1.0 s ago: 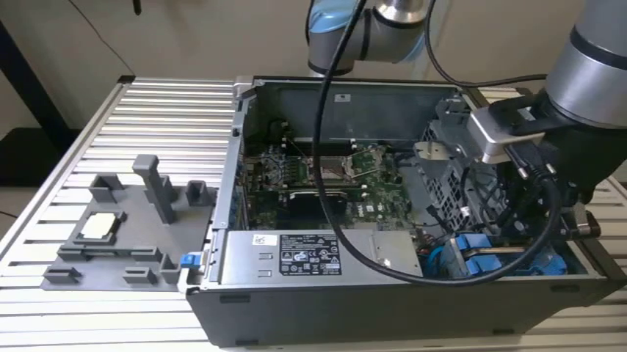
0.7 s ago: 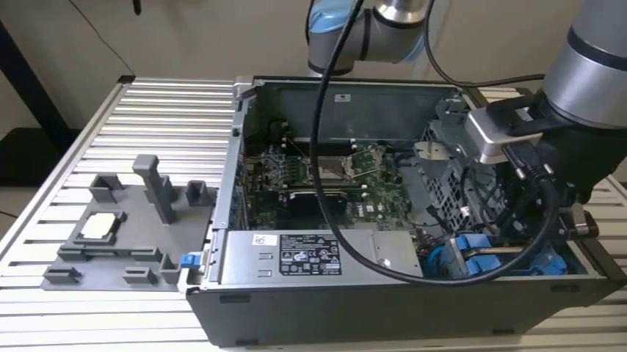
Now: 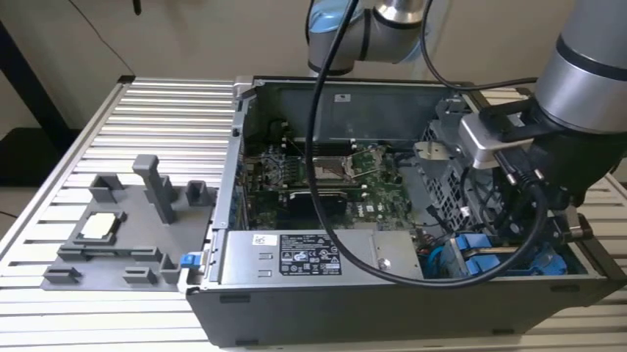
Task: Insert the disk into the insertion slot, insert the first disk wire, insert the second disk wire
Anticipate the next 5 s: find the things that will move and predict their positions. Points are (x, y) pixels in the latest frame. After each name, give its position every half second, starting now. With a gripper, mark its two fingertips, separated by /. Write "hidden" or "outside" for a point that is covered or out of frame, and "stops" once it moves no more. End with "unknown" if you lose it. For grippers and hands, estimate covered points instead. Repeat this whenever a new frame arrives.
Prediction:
gripper: (505, 226)/(507, 230) (505, 226)/(508, 231) (508, 227)/(511, 231) (508, 229)/(511, 233) (506, 231)/(509, 235) (504, 228)/(510, 237) (504, 224)/(513, 239) (509, 219)/(518, 233) (519, 207)/(528, 222) (525, 199)/(536, 214) (525, 199)/(536, 214)

